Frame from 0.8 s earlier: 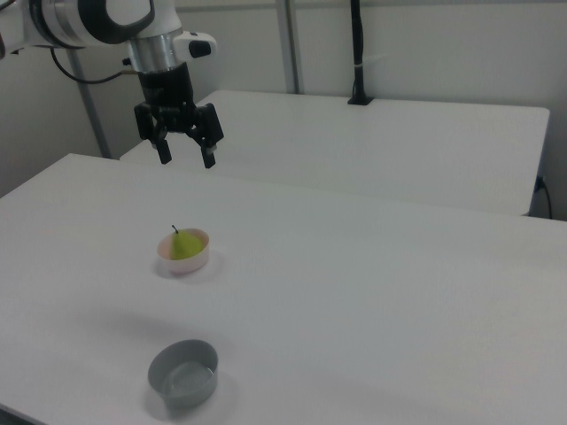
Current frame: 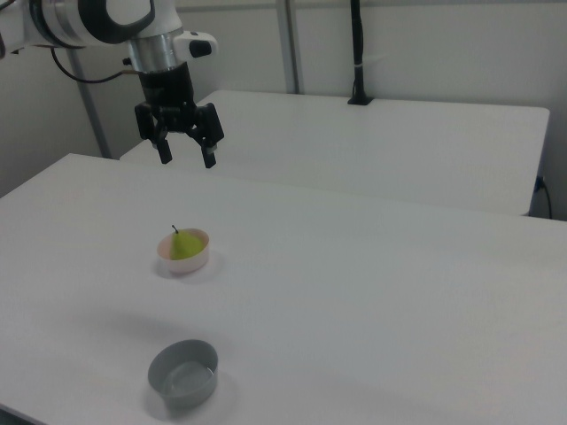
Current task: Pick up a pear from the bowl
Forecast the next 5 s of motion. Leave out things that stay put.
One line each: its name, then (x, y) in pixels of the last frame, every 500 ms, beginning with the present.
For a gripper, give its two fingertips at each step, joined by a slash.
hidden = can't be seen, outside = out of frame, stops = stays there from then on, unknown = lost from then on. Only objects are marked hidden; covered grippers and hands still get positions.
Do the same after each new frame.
green pear: (186, 248) (186, 248) (186, 248) (186, 248) (186, 248) (186, 248) (186, 248) (186, 248) (187, 246) (195, 229) (203, 212)
gripper: (210, 166)/(170, 163) (204, 164)/(164, 161) (158, 160)/(117, 161) (176, 179)/(138, 179) (189, 220)/(153, 220) (195, 235)/(161, 236) (198, 246)/(168, 247) (195, 247)/(173, 248) (195, 243)/(173, 244) (184, 215)/(162, 215) (176, 194)/(154, 194)

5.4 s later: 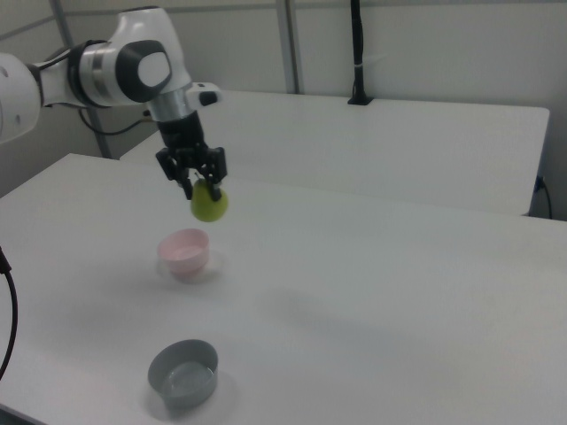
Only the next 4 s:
green pear: (209, 200) (237, 222) (264, 245) (288, 265) (290, 274) stops
gripper: (217, 199)/(193, 198) (275, 212)/(249, 211) (287, 231)/(261, 230) (299, 265)/(274, 263) (301, 272)/(275, 269) (304, 270)/(271, 266) (305, 239)/(266, 236) (284, 202)/(243, 200) (231, 172)/(193, 170)

